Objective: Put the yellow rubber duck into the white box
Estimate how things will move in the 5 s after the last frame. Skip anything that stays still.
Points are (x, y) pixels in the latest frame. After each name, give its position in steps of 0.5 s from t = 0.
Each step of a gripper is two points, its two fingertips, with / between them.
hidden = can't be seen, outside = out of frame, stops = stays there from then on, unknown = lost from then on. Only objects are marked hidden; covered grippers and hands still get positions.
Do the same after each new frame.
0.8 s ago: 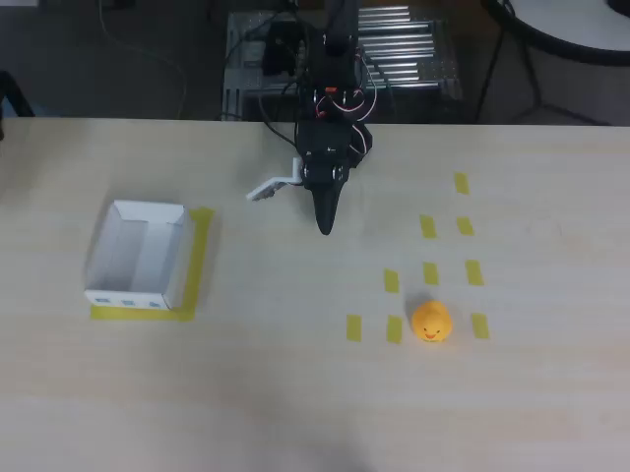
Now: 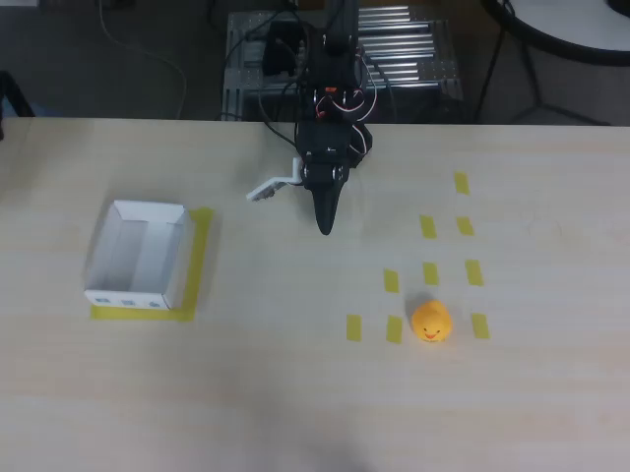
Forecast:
gripper: (326, 236)/(326, 236) (326, 236)/(326, 236) (326, 236)/(326, 236) (326, 236)/(326, 236) (326, 236)/(326, 236) (318, 222)/(318, 223) (337, 227)/(363, 252) (369, 252)/(416, 291) (397, 286)/(449, 328) (404, 305)/(451, 343) (412, 316)/(432, 332)

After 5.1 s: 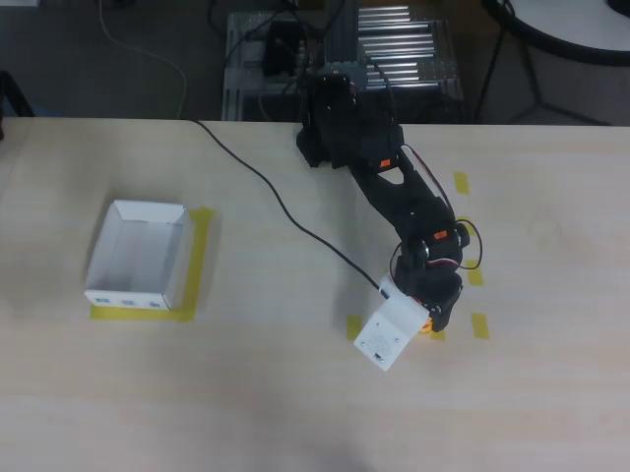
yellow rubber duck: (419, 314) (394, 300) (194, 197) (100, 199) (122, 232) (148, 235) (150, 241) (134, 250) stops
gripper: (417, 315)/(432, 327) (388, 308)/(395, 316) (160, 176)/(153, 176) (93, 213)/(84, 215) (113, 238)/(106, 241) (148, 238)/(141, 242) (148, 241)/(136, 248) (138, 241)/(116, 252) (114, 220)/(104, 222) (216, 124)/(216, 124) (341, 224)/(341, 224)

